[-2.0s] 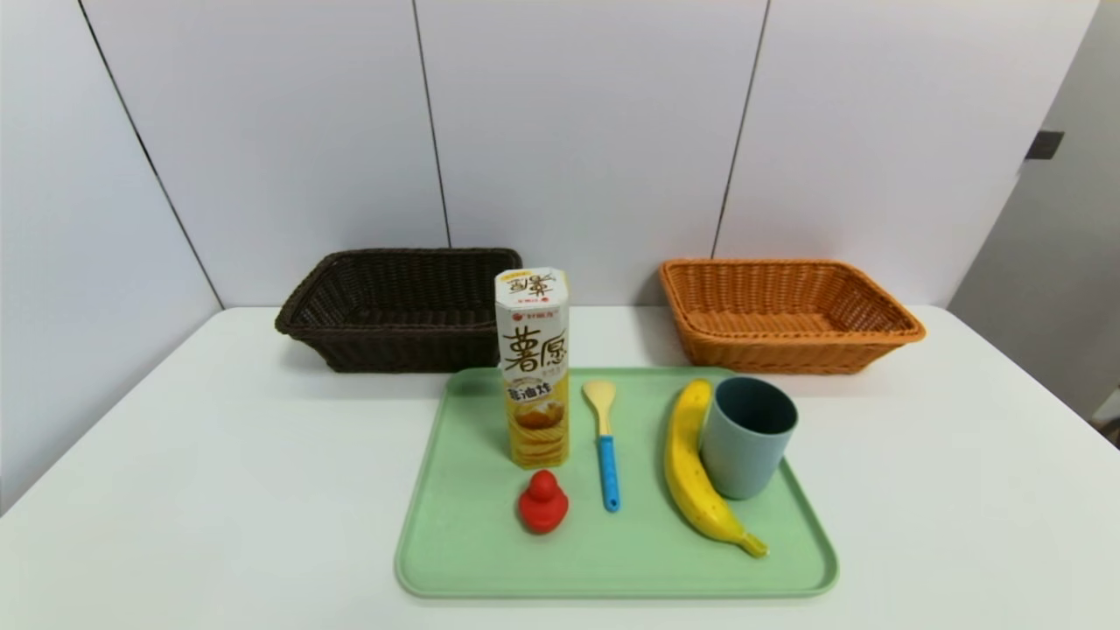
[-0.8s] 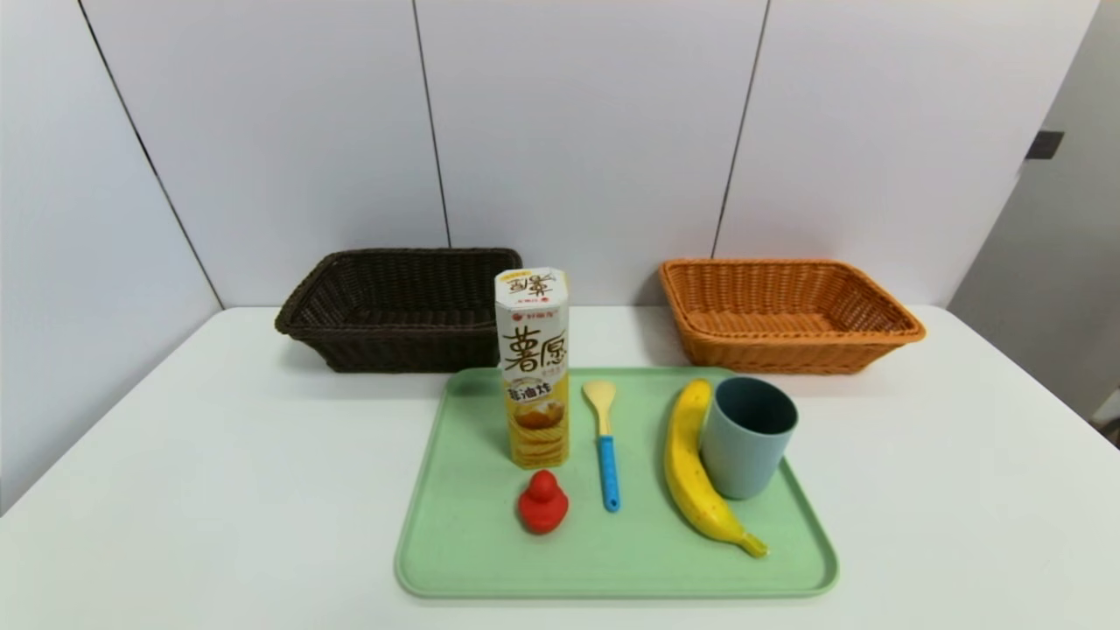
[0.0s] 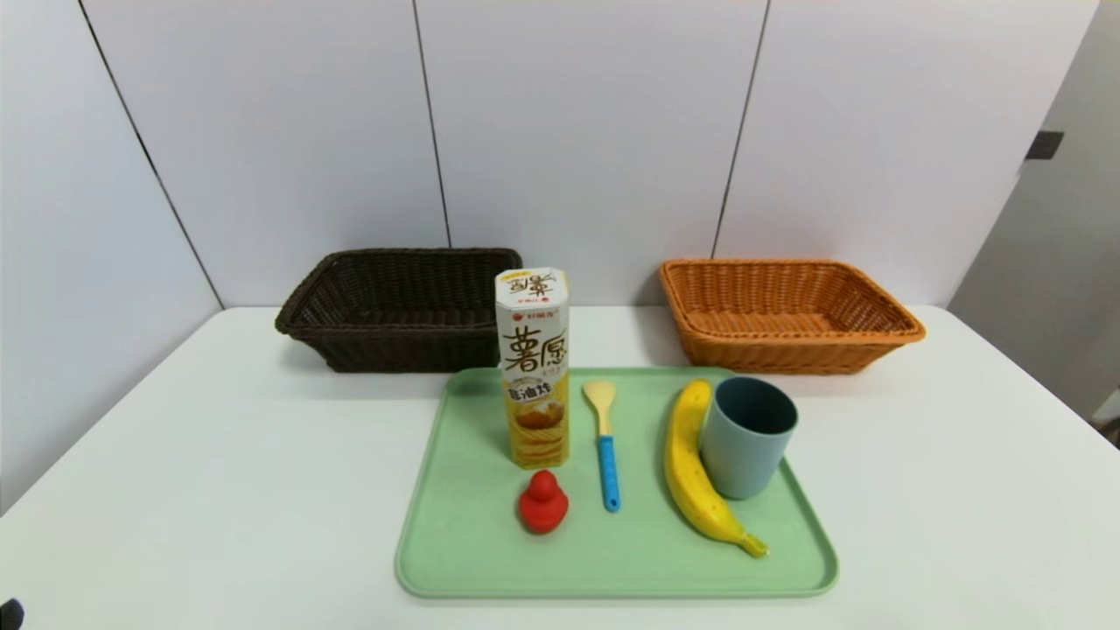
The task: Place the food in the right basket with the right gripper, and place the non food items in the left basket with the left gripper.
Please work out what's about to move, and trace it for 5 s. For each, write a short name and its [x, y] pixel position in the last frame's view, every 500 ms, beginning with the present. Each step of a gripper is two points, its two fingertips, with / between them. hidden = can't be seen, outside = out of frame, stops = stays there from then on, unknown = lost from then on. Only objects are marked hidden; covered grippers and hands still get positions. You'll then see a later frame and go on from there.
robot's left gripper: outside/[14, 613] outside/[105, 427] [59, 423]/[161, 417] [168, 414]/[251, 436] [184, 419]/[267, 443] [198, 420]/[282, 442] [203, 421]/[288, 442] [200, 422]/[284, 443] [198, 424]/[283, 445] [199, 437]/[284, 460] [197, 437]/[282, 461]
robot's right gripper: outside outside [1058, 300]/outside [957, 296]/[1050, 270] [861, 259]/[944, 234] [746, 206]/[822, 196] [635, 222]/[709, 206] [610, 273]/[666, 248] [591, 347]/[631, 288] [565, 360]/[603, 286] [539, 368]/[577, 299]

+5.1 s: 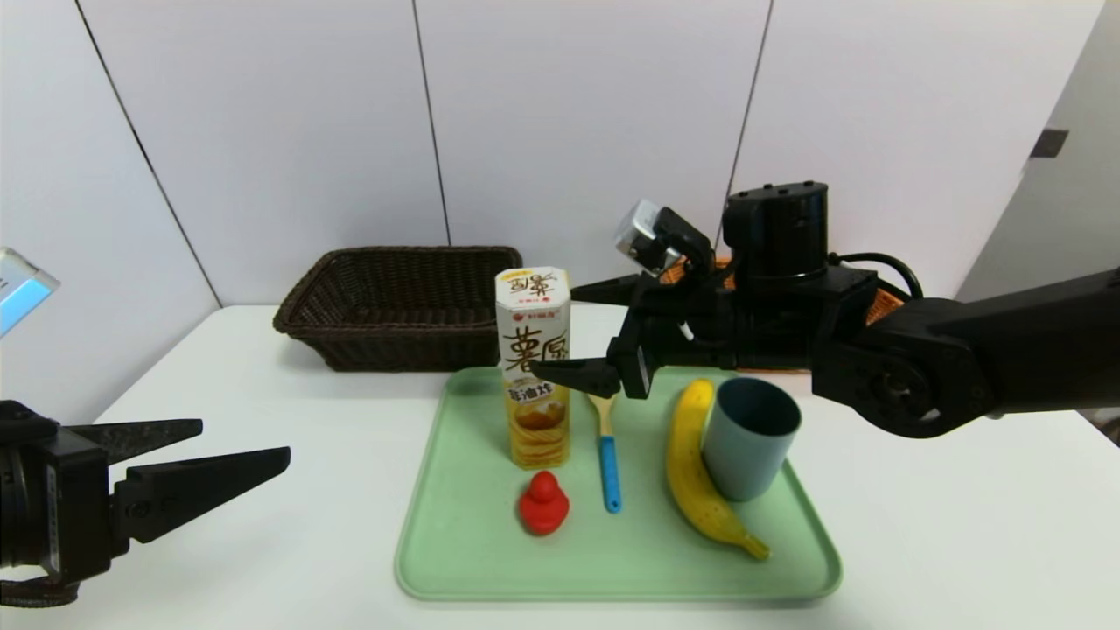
yellow potato chip box: [534, 369] [534, 369] [535, 372] [540, 333] [581, 241] [682, 157] [799, 161] [842, 220] [833, 241] [829, 249] [834, 257]
robot's right gripper: [536, 367]/[575, 298] [496, 361]/[535, 294] [490, 348]/[519, 301] [497, 324]/[517, 295] [546, 182]/[567, 164] [658, 94]/[683, 83] [800, 105]/[826, 96] [821, 171]/[846, 163] [813, 194]/[837, 188] [807, 207]/[838, 198] [805, 214]/[845, 202]

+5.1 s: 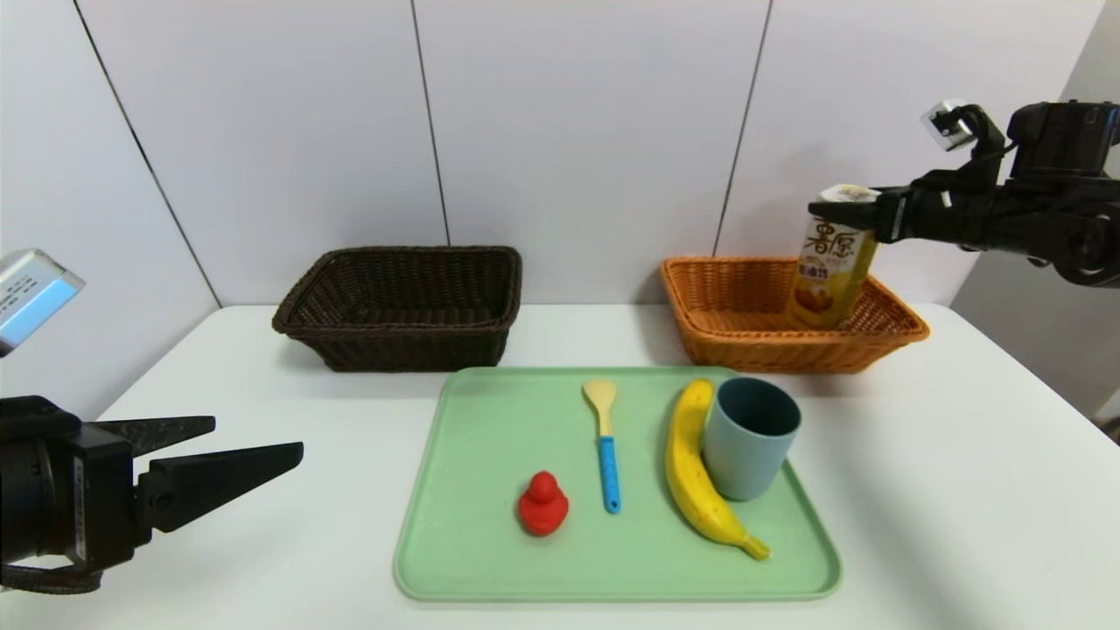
robot's left gripper: [209, 434]/[294, 456] [209, 435]/[294, 457] [204, 436]/[289, 457] [201, 432]/[286, 452] [220, 405]/[304, 422] [255, 390]/[339, 402] [291, 391]/[373, 408] [297, 392]/[380, 410] [285, 389]/[372, 405] stops
robot's right gripper: [812, 212]/[855, 199] [860, 200]/[905, 191] [919, 167]/[964, 173] [1007, 165]/[1055, 185] outside outside outside [1041, 272]/[1087, 265] [909, 277]/[939, 262] [878, 285]/[914, 269] [901, 232]/[986, 239]

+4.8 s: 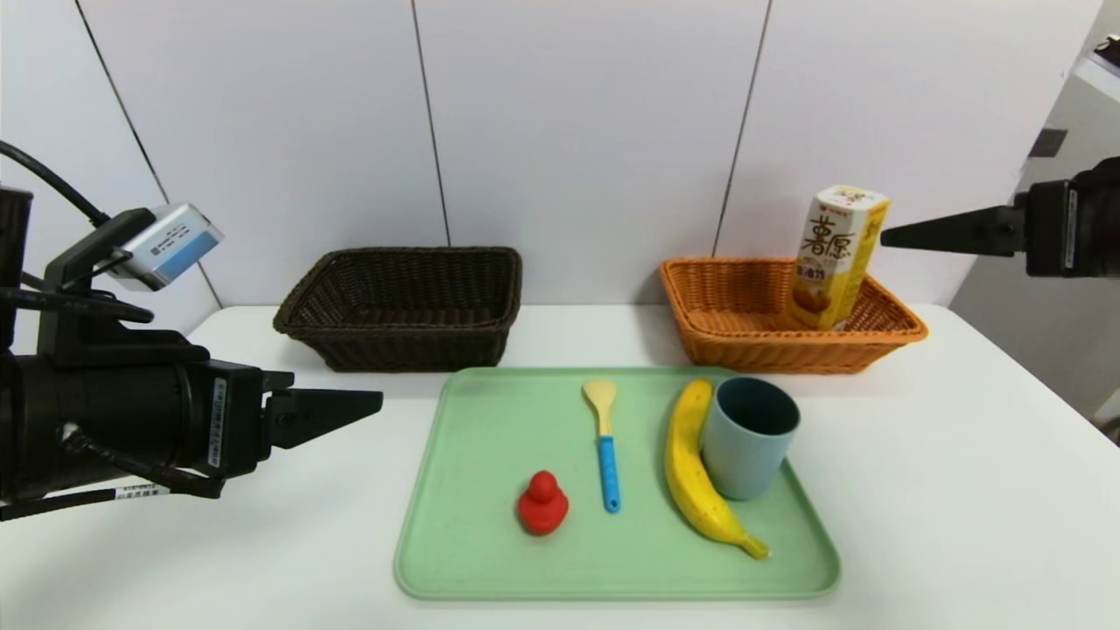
robot's left gripper: [287, 388]/[373, 405] [286, 391]/[372, 406] [309, 402]/[395, 416] [344, 399]/[429, 419] [428, 414]/[515, 446] [474, 423]/[572, 439] [472, 454]/[569, 461] [472, 479]/[570, 485] [480, 492]/[577, 501] stops
robot's right gripper: [885, 247]/[951, 245] [923, 253]/[1018, 263] [958, 336]/[1036, 338] [974, 436]/[1024, 391] [967, 434]/[1018, 390] [960, 447]/[1013, 405] [958, 454]/[1011, 411] stops

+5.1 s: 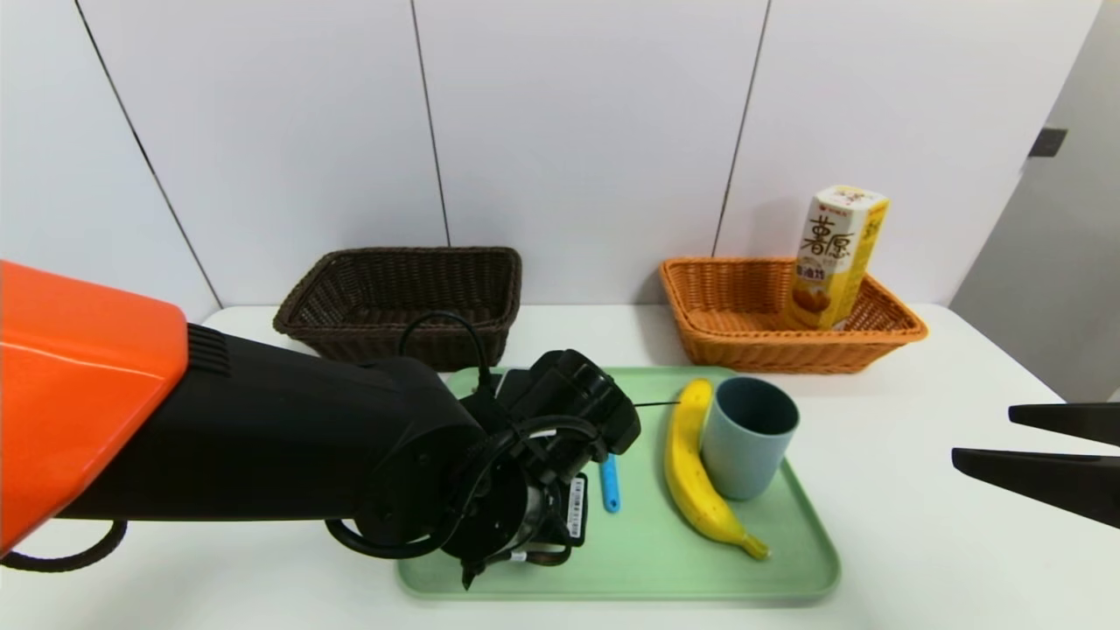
red toy duck: hidden hidden hidden [378, 275] [373, 281] [367, 287] hidden [350, 324] [350, 324] [350, 324] hidden
robot's left gripper: [490, 497]/[565, 506] [504, 502]/[545, 508] [464, 414]/[504, 419] [379, 293]/[415, 294] [347, 263]/[379, 261] [350, 294]/[378, 292] [360, 308]/[388, 306] [345, 304]/[400, 299] [341, 255]/[413, 248] [402, 275]/[492, 258] [474, 346]/[574, 341]
robot's right gripper: [958, 459]/[1011, 415] [960, 458]/[1012, 414] [967, 458]/[1019, 413] [971, 457]/[1023, 412] [979, 453]/[1031, 408] [990, 455]/[1041, 409] [996, 456]/[1045, 409] [996, 456]/[1046, 409] [998, 452]/[1048, 406] [997, 454]/[1047, 408] [1005, 463]/[1055, 414]

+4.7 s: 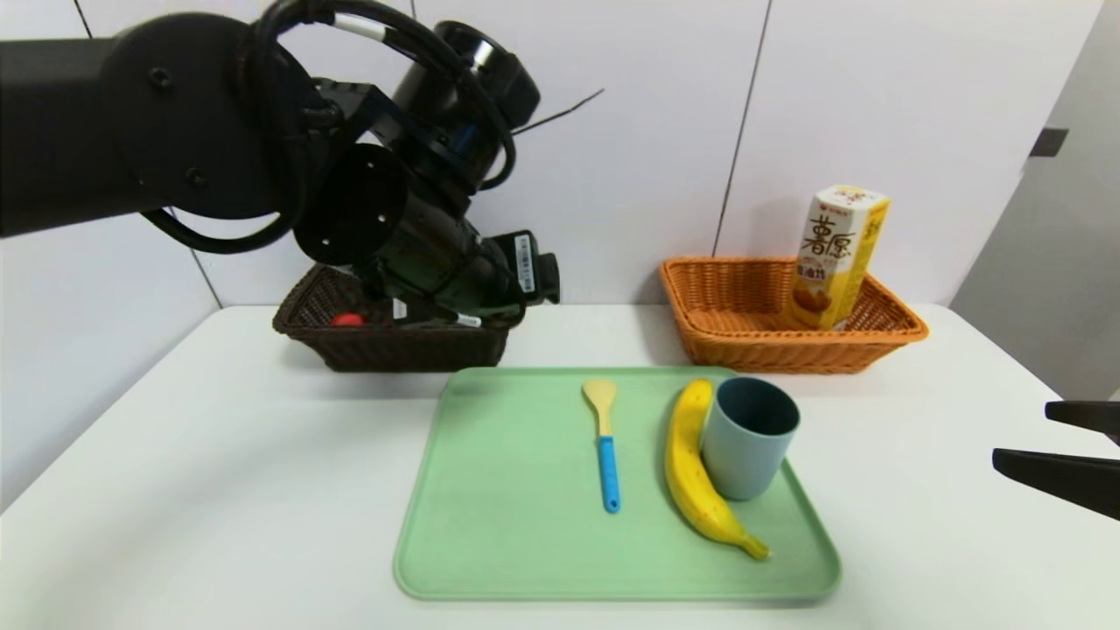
spatula with blue handle: [605, 443] [605, 443] [605, 443] [605, 443] [600, 434] [590, 417] [580, 400] [515, 322] [436, 244] [398, 232] [394, 231]
robot's left gripper: [443, 310]/[541, 294] [504, 376]/[603, 382] [522, 404]/[613, 416] [534, 414]/[620, 427] [536, 426]/[619, 440] [559, 435]/[596, 442] [574, 426]/[580, 427] [540, 322]/[547, 323] [410, 246]/[417, 246] [388, 231]/[394, 231] [387, 222]/[392, 225]
robot's right gripper: [999, 458]/[1049, 411] [1012, 463]/[1061, 414] [1018, 465]/[1066, 415] [1016, 469]/[1064, 419] [1015, 471]/[1064, 421] [1017, 471]/[1065, 421] [1020, 471]/[1068, 421] [1024, 471]/[1071, 420] [1025, 472]/[1072, 421] [1023, 474]/[1070, 423] [1017, 478]/[1067, 427]

